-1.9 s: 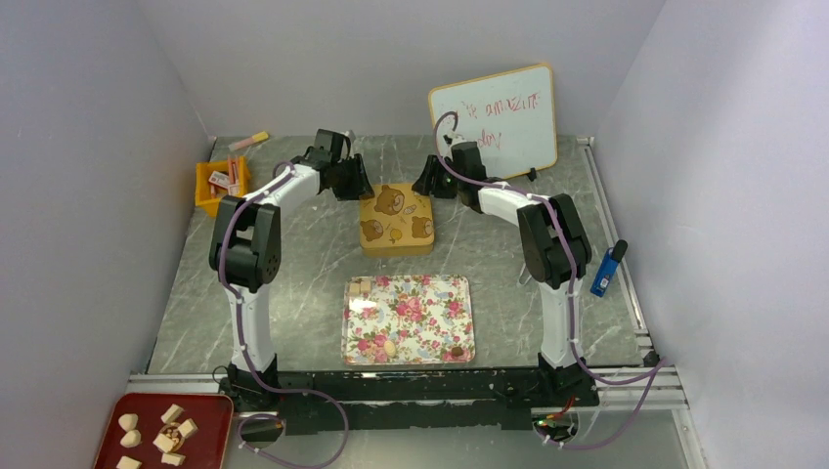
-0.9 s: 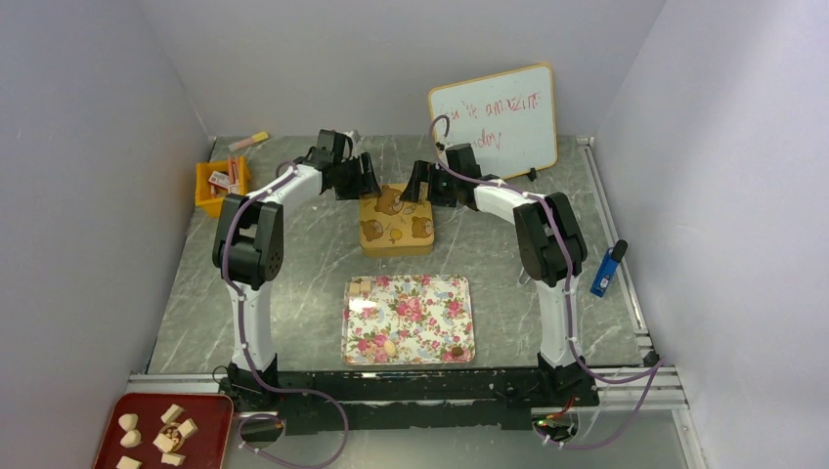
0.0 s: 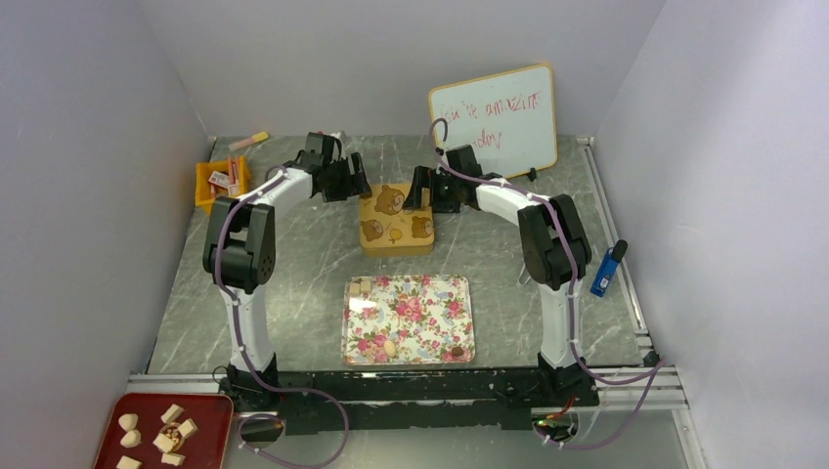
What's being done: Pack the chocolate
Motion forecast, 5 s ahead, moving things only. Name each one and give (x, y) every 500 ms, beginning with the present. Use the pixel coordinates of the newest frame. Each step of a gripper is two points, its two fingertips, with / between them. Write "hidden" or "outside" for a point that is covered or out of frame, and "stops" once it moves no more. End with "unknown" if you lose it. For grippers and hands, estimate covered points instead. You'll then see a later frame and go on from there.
robot's left gripper: (347, 199)/(370, 193) (335, 198)/(359, 192) (316, 186)/(343, 181) (310, 211)/(337, 206) (317, 221)/(343, 216) (328, 230)/(353, 226) (332, 229)/(357, 225) (330, 227)/(356, 223) (331, 220)/(357, 217) stops
robot's right gripper: (406, 209)/(433, 212) (415, 211)/(443, 213) (436, 199)/(468, 199) (447, 215)/(480, 215) (443, 229)/(474, 229) (434, 217)/(464, 217) (432, 218)/(462, 218) (429, 221)/(460, 220) (432, 223)/(463, 223) (438, 218)/(469, 219) (436, 209)/(466, 210)

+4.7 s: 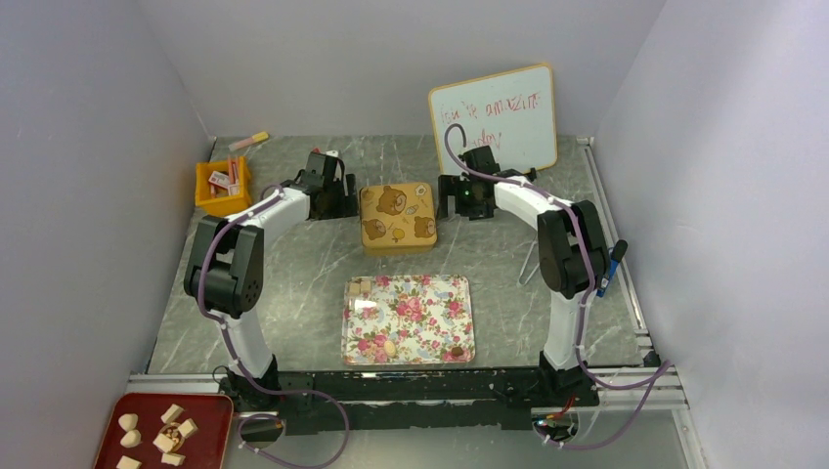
robot's left gripper: (331, 216)/(357, 213) (330, 216)/(356, 212) (328, 220)/(354, 216) (326, 223)/(352, 219) (322, 219)/(348, 215) (311, 217)/(337, 212) (320, 214)/(346, 209) (336, 235)/(360, 230) (343, 239)/(365, 233) (346, 235)/(363, 230) (342, 230)/(356, 225)
robot's right gripper: (439, 217)/(470, 218) (434, 207)/(465, 208) (429, 205)/(459, 205) (426, 206)/(456, 206) (423, 208)/(453, 207) (424, 209)/(455, 208) (434, 208)/(465, 208) (426, 199)/(454, 200) (415, 203)/(439, 203) (403, 204)/(423, 206) (391, 201)/(409, 202)

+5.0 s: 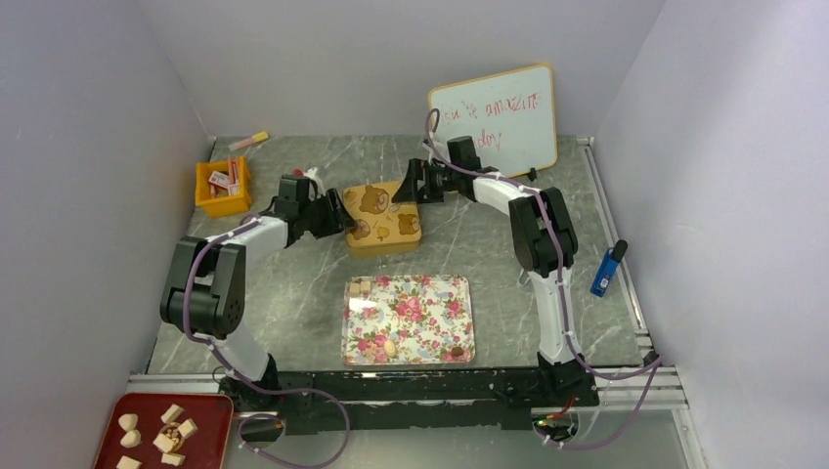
robot's left gripper: (342, 230)/(356, 225) (343, 229)/(353, 225) (346, 222)/(354, 219) (351, 211)/(359, 209) (352, 209)/(361, 207) (349, 209)/(358, 207) (345, 212)/(356, 209) (343, 216)/(359, 212) (341, 212)/(357, 207) (334, 204)/(351, 199) (321, 205)/(336, 199)
robot's right gripper: (392, 201)/(410, 202) (386, 203)/(405, 202) (386, 207)/(407, 203) (390, 208)/(413, 203) (392, 209)/(416, 204) (392, 209)/(414, 205) (389, 211)/(412, 206) (388, 210)/(411, 207) (391, 195)/(414, 192) (400, 198)/(426, 195) (409, 197)/(437, 195)

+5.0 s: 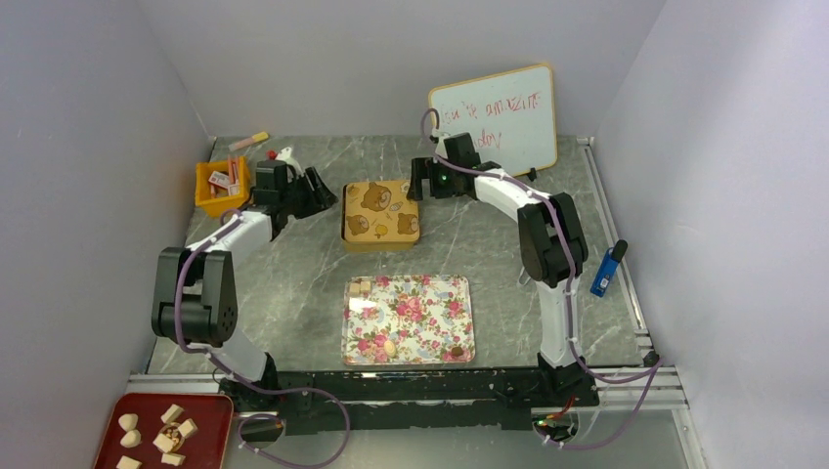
robot's left gripper: (321, 205)/(337, 199) (317, 209)/(332, 203) (314, 215)/(328, 210) (318, 224)/(333, 220) (325, 222)/(340, 219) (326, 224)/(341, 221) (333, 222)/(347, 220) (331, 221)/(347, 220) (329, 210)/(346, 209) (326, 212)/(343, 210) (322, 212)/(341, 209)
robot's right gripper: (409, 197)/(437, 194) (420, 191)/(449, 189) (426, 191)/(455, 189) (423, 202)/(453, 199) (415, 207)/(445, 203) (414, 208)/(444, 202) (417, 210)/(448, 204) (419, 211)/(449, 205) (419, 212)/(450, 206) (416, 204)/(447, 198) (415, 202)/(446, 196)

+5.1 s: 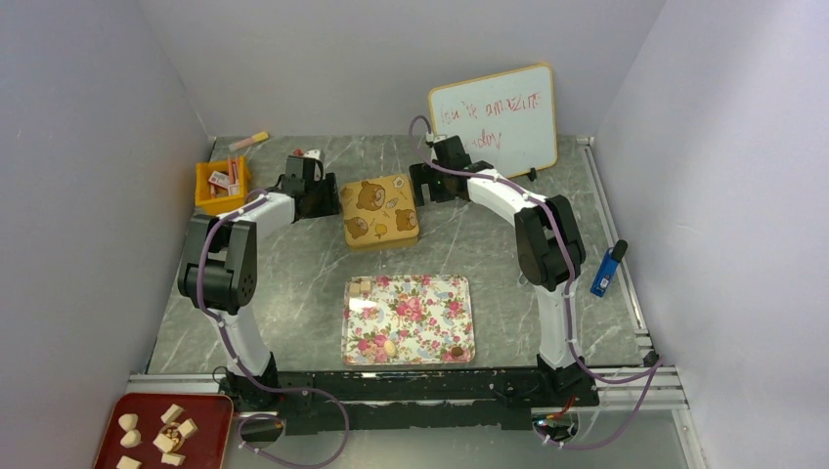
robot's left gripper: (322, 212)/(341, 209) (318, 212)/(338, 208) (304, 207)/(326, 202) (312, 210)/(333, 204) (323, 214)/(343, 209) (326, 217)/(345, 212) (326, 217)/(345, 212) (326, 217)/(345, 212) (326, 217)/(345, 212) (339, 226)/(358, 223) (341, 228)/(359, 225)
robot's right gripper: (416, 202)/(446, 196) (424, 197)/(454, 193) (423, 194)/(454, 190) (405, 177)/(432, 173) (392, 180)/(417, 178) (389, 184)/(412, 183) (389, 185)/(412, 184) (389, 187)/(411, 187) (390, 186)/(409, 186) stops

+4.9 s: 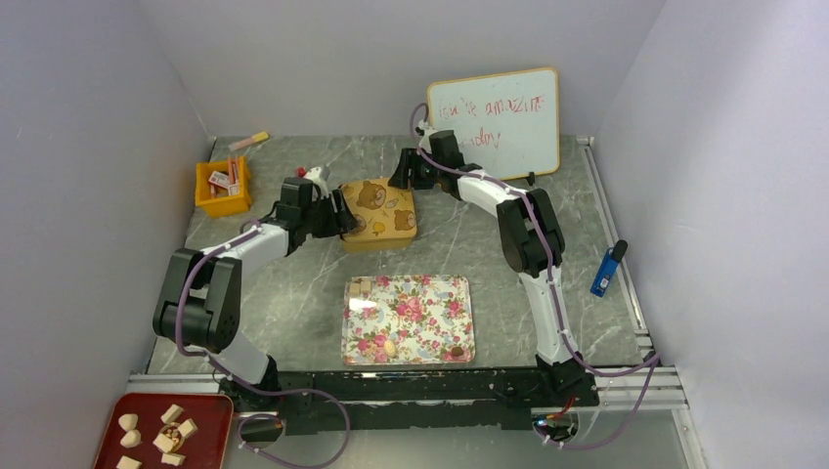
robot's left gripper: (340, 227)/(359, 224) (342, 228)/(360, 224) (343, 225)/(360, 221) (343, 223)/(360, 219) (343, 222)/(359, 218) (343, 220)/(357, 217) (345, 212)/(358, 209) stops
robot's right gripper: (389, 185)/(403, 185) (387, 184)/(402, 184) (385, 183)/(400, 182) (382, 182)/(398, 182) (379, 181)/(396, 180) (381, 183)/(398, 182) (391, 190)/(408, 189) (383, 198)/(413, 195) (385, 198)/(415, 196) (389, 198)/(418, 197) (395, 196)/(424, 195)

